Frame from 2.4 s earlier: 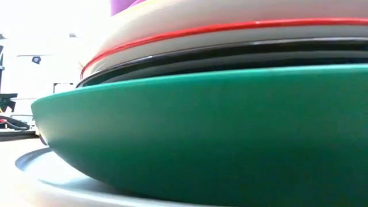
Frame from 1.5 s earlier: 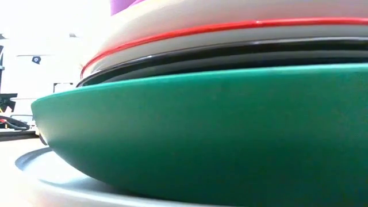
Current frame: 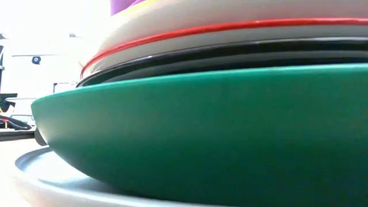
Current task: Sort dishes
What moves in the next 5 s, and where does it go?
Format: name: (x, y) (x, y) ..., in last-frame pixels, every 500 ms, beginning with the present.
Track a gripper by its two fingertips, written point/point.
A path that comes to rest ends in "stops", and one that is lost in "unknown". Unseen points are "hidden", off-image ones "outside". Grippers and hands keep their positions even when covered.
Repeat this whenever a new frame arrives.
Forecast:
pink bowl: (236, 14) (236, 14) (236, 14) (236, 14) (236, 14) (233, 14) (233, 14) (233, 14) (233, 14) (228, 13) (215, 10)
purple bowl: (193, 9) (193, 9) (191, 9) (190, 10) (189, 10) (184, 11) (183, 12) (183, 12) (183, 12) (183, 12) hidden
robot gripper: outside outside outside outside (112, 49)/(138, 32) (112, 50)/(136, 34) (114, 49)/(131, 36) (117, 45)/(124, 40) (117, 43)/(123, 40) (117, 43)/(123, 39) outside

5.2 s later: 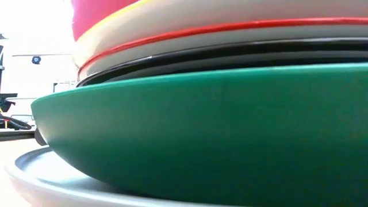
pink bowl: (210, 9) (193, 6) (191, 6) (197, 6) (213, 6) (213, 7) (214, 8) (202, 8) (195, 7) (204, 8) (210, 9)
yellow-rimmed white bowl: (233, 37) (223, 32) stops

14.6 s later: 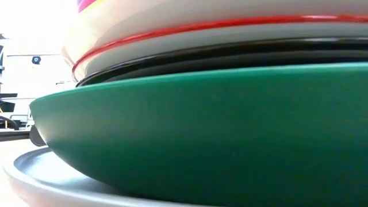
pink bowl: (210, 9) (210, 9) (210, 9) (210, 9) (210, 9) (210, 9) (210, 9) (210, 12) (198, 11) (196, 11) (200, 13)
robot gripper: outside outside outside outside outside outside outside (101, 60)/(135, 23) (97, 66)/(131, 27) (97, 70)/(125, 37) (100, 72)/(119, 49)

